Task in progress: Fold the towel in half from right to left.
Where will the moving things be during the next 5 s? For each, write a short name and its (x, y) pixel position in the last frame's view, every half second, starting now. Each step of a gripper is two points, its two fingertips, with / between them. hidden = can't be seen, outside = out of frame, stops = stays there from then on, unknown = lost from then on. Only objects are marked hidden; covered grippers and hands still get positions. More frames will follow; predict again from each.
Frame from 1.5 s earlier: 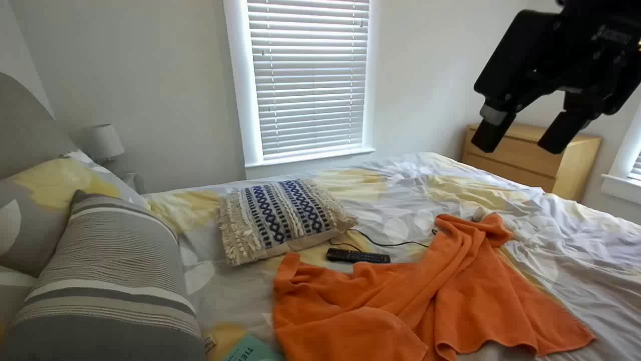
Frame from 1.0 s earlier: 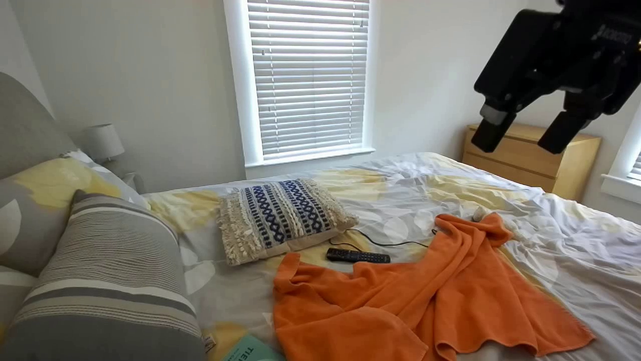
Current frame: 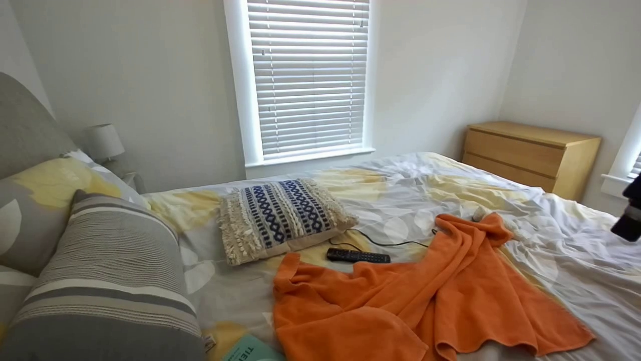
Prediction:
gripper: outside/(626, 240) outside outside outside/(639, 279) (637, 294)/(609, 297) (615, 310)/(591, 313) (611, 308)/(587, 311) (596, 312)/(573, 313) (585, 321)/(563, 321) (574, 322)/(554, 319) (559, 320)/(546, 317)

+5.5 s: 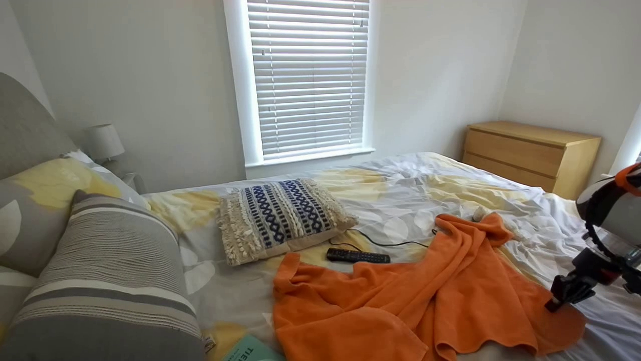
orange towel: (425, 302) (416, 301) (402, 300) (389, 298) (387, 298) (382, 301) (374, 304) (369, 304) stops
gripper: (551, 312)/(551, 312) (543, 285)/(543, 285) (484, 239)/(484, 239) (448, 220)/(449, 220) (450, 219)/(450, 219) (443, 223)/(444, 223) (394, 248)/(395, 248) (350, 268)/(351, 268) (338, 263)/(338, 263) (337, 268)/(338, 268) (303, 335)/(304, 335)

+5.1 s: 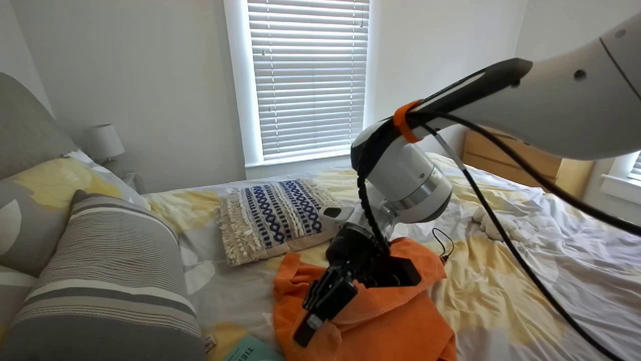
gripper: (299, 344)/(300, 344) outside outside outside outside (401, 277)/(398, 294) (417, 226)/(407, 241) (419, 227)/(408, 243) (428, 234)/(414, 245) (470, 244)/(451, 247) (481, 249)/(460, 250)

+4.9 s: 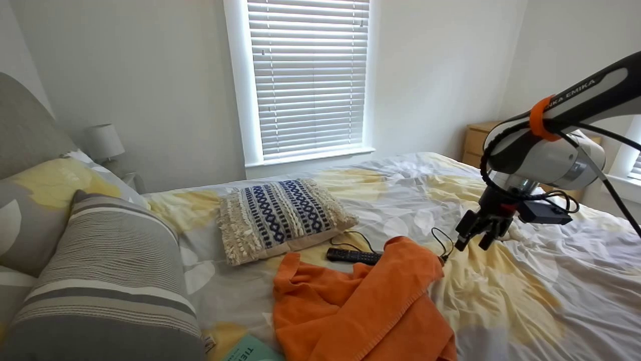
gripper: (482, 249)/(460, 251) (478, 249)/(457, 249) (471, 262)/(453, 257) (462, 273)/(448, 264) (447, 275)/(434, 267) (436, 278)/(428, 272) (430, 271)/(429, 270) (427, 248)/(426, 247) (405, 229)/(404, 229) (387, 218)/(386, 218) (385, 218)/(385, 218)

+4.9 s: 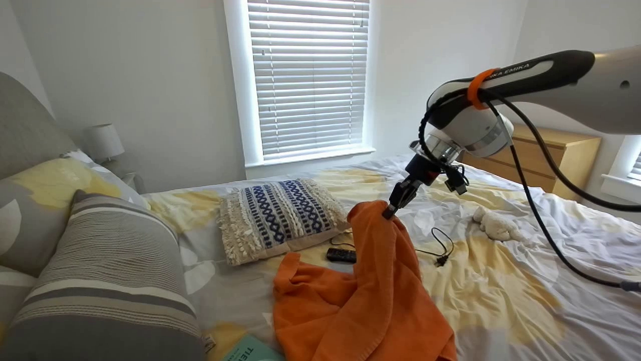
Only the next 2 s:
orange towel: (363, 298) (359, 302) (356, 306) (353, 310) (347, 311)
gripper: (387, 219)/(386, 219) (342, 203)/(341, 203) (310, 223)/(310, 223) (312, 238)/(309, 238) (339, 233)/(330, 236)

